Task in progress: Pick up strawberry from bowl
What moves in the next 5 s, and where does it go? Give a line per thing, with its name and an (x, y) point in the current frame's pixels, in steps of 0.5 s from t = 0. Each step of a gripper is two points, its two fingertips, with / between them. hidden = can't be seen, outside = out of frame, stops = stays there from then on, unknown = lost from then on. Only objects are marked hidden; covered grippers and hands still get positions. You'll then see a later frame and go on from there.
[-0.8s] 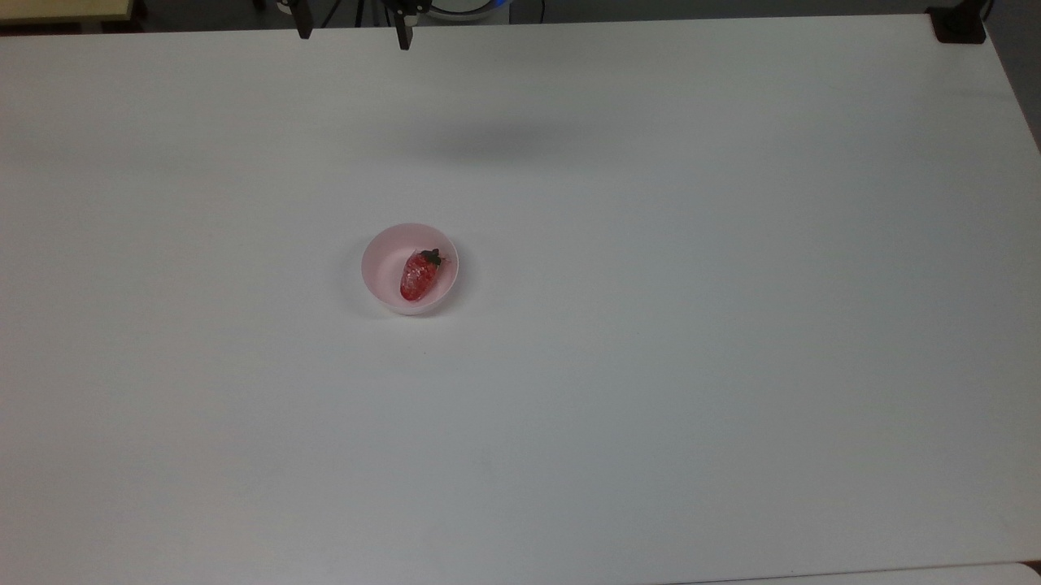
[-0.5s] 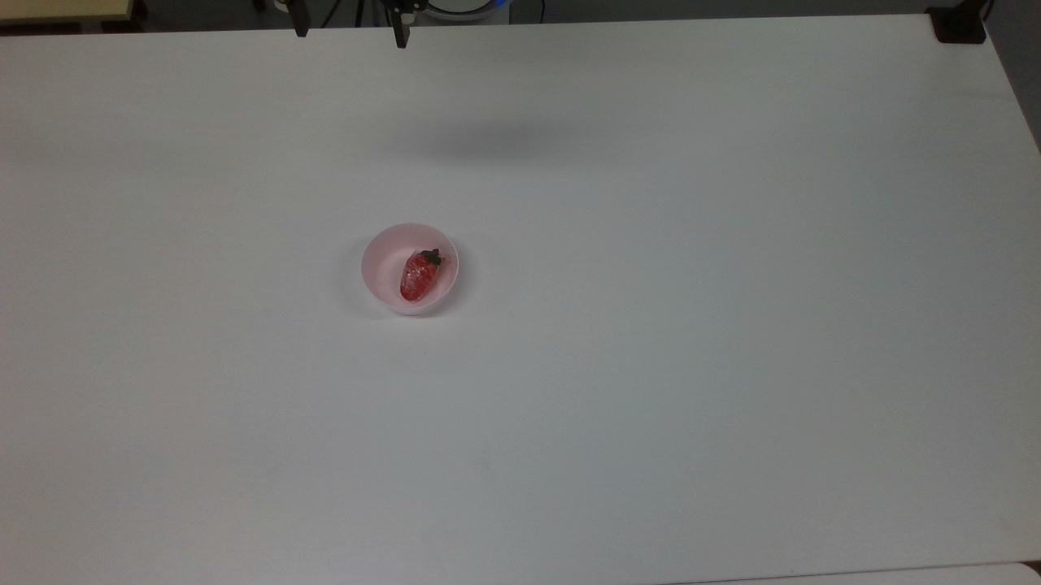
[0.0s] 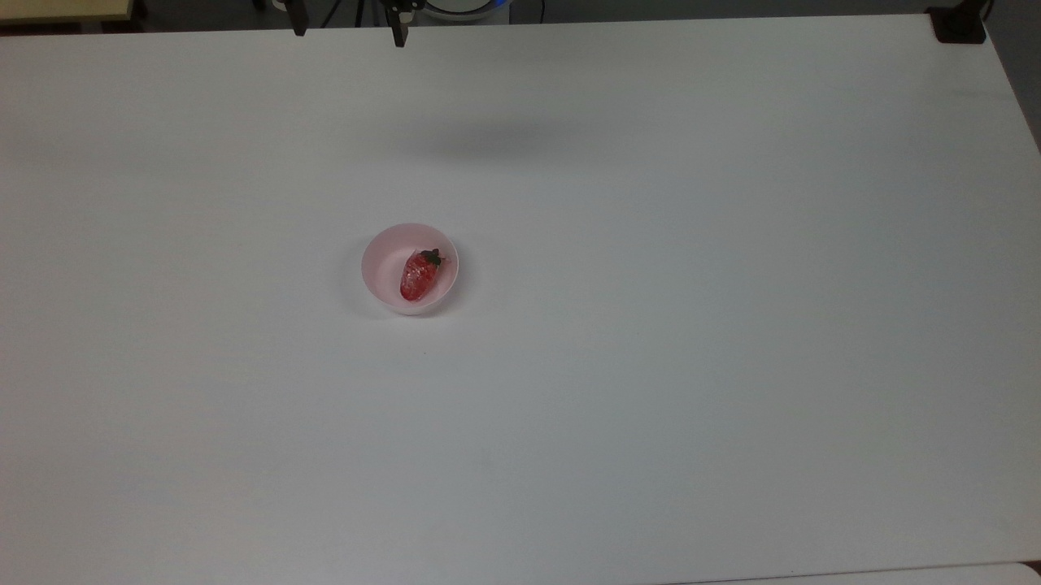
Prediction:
red strawberry: (421, 275) (421, 275) (421, 275) (421, 275) (421, 275) (421, 276) (421, 279) (396, 254) (323, 200) (276, 210) (248, 230)
gripper: (306, 33)/(395, 41) (268, 64)/(360, 65) (273, 158)/(357, 160) (346, 232)/(408, 247) (397, 245)/(431, 268) (401, 269)/(433, 294) (425, 281)/(447, 297) (405, 264)/(428, 280) (324, 193)/(352, 201) (249, 214)/(278, 216) (244, 240)/(278, 241)

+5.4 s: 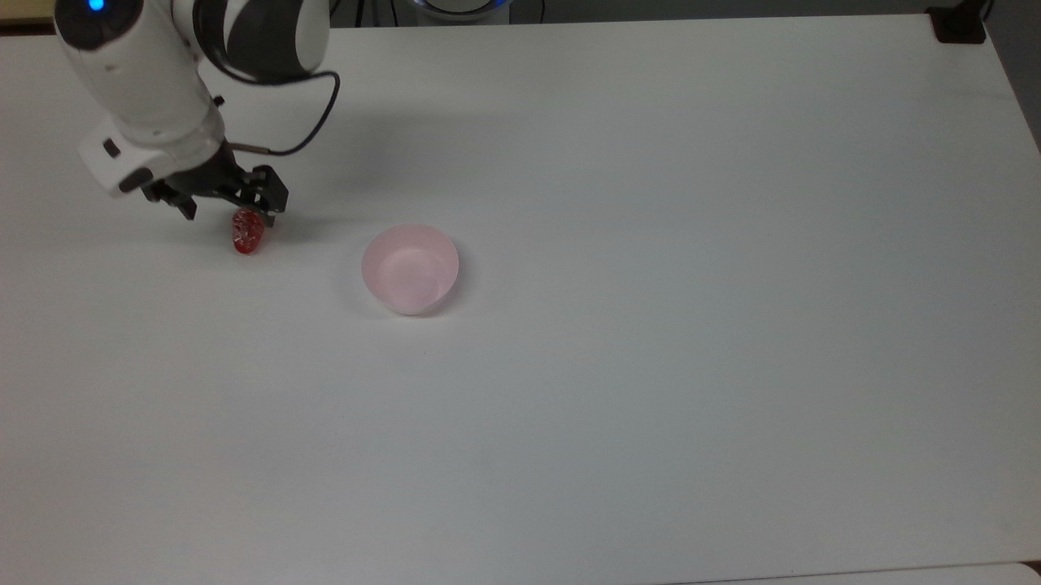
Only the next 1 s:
gripper: (207, 223)/(277, 229) (224, 64)/(305, 80) outside/(389, 3)

